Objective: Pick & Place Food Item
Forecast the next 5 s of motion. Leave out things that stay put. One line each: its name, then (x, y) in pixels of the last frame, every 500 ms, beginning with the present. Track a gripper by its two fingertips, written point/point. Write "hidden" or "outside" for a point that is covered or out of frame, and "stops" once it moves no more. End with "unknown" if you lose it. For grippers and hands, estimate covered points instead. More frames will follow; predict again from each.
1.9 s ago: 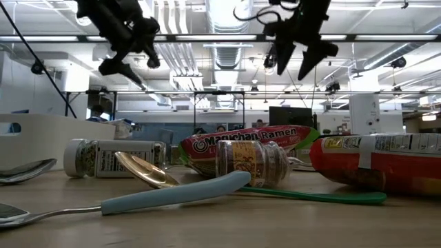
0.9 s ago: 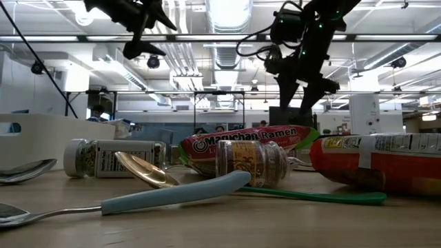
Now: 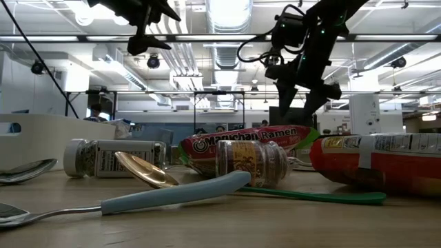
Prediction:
red-labeled spice container: hidden hidden hidden hidden hidden hidden hidden (246, 88) (222, 49) (220, 46) (219, 44)
robot's left gripper: (170, 49)/(179, 21) (171, 47)/(180, 19) (172, 45)/(180, 17) (172, 45)/(180, 16) (172, 45)/(180, 16) (172, 46)/(180, 17) (160, 71)/(177, 44) (171, 71)/(187, 45) (189, 60)/(203, 31) (203, 57)/(215, 27) (217, 57)/(229, 26)
robot's right gripper: (281, 117)/(300, 122) (281, 120)/(305, 126) (281, 121)/(306, 128) (287, 146)/(312, 147) (288, 148)/(313, 148) (292, 162)/(314, 159) (286, 156)/(303, 155) (241, 88)/(251, 96) (221, 54)/(232, 65) (218, 50)/(229, 62) (219, 51)/(230, 62)

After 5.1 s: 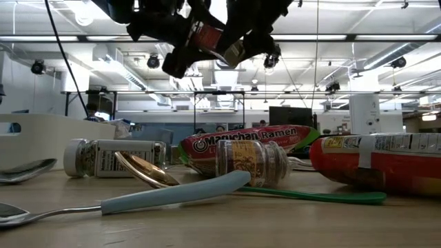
red-labeled spice container: (219, 44) (219, 43) (192, 40) (109, 69) (82, 87) (82, 99) (74, 116) (70, 129) hidden hidden hidden
robot's left gripper: (218, 55)/(228, 28) (220, 48)/(227, 29) (192, 50)/(199, 32) (102, 79)/(118, 71) (67, 96)/(84, 96) (72, 108)/(90, 108) (66, 124)/(84, 124) (62, 136)/(80, 137) (53, 142)/(78, 143) (54, 142)/(80, 143) (54, 130)/(79, 132)
robot's right gripper: (219, 51)/(230, 63) (217, 48)/(231, 63) (220, 47)/(233, 62) (226, 52)/(235, 63) (226, 54)/(235, 63) (228, 55)/(236, 64) (229, 56)/(237, 65) stops

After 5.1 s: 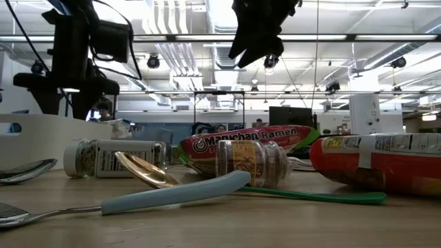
robot's left gripper: (52, 126)/(77, 129) (67, 109)/(89, 110) (85, 91)/(107, 87) (112, 85)/(133, 75) (116, 85)/(134, 73) (118, 84)/(135, 70) (138, 76)/(153, 57) stops
robot's right gripper: (231, 58)/(239, 66) (240, 64)/(249, 72) (275, 85)/(287, 90) (291, 124)/(306, 128) (291, 141)/(306, 143) (297, 144)/(312, 146) (294, 143)/(310, 146) (289, 137)/(304, 138) (296, 161)/(312, 161) (295, 170)/(303, 169) (295, 165)/(296, 165)

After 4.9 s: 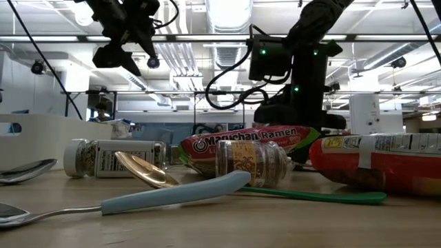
silver metal spoon: (296, 164) (288, 139) (268, 77) (247, 42) (239, 16) (237, 6) (234, 3) (233, 3) (233, 4) (233, 5) hidden
robot's left gripper: (139, 76)/(153, 57) (140, 75)/(154, 57) (172, 56)/(182, 34) (191, 32)/(197, 6) (204, 20)/outside (225, 17)/outside (235, 16)/outside (236, 1)/outside (236, 3)/(236, 3) (235, 3)/(235, 3) outside
robot's right gripper: (297, 168)/(297, 168) (284, 135)/(284, 135) (263, 73)/(263, 73) (245, 44)/(245, 44) (235, 11)/(235, 11) outside outside outside outside outside/(229, 2) outside/(230, 2)

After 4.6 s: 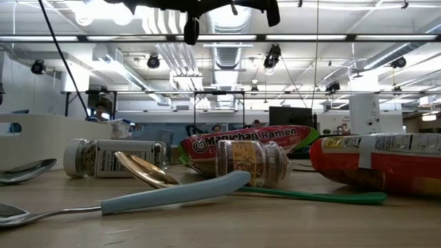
robot's left gripper: (232, 0)/outside outside outside outside outside outside outside outside outside outside outside
robot's right gripper: outside/(229, 3) outside/(230, 1) outside/(233, 12) outside/(231, 9) outside/(239, 13) outside outside outside outside outside outside

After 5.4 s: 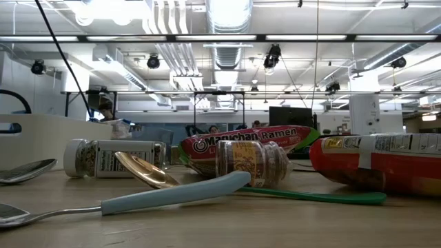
robot's left gripper: outside outside outside outside outside outside outside outside outside outside (63, 27)/outside

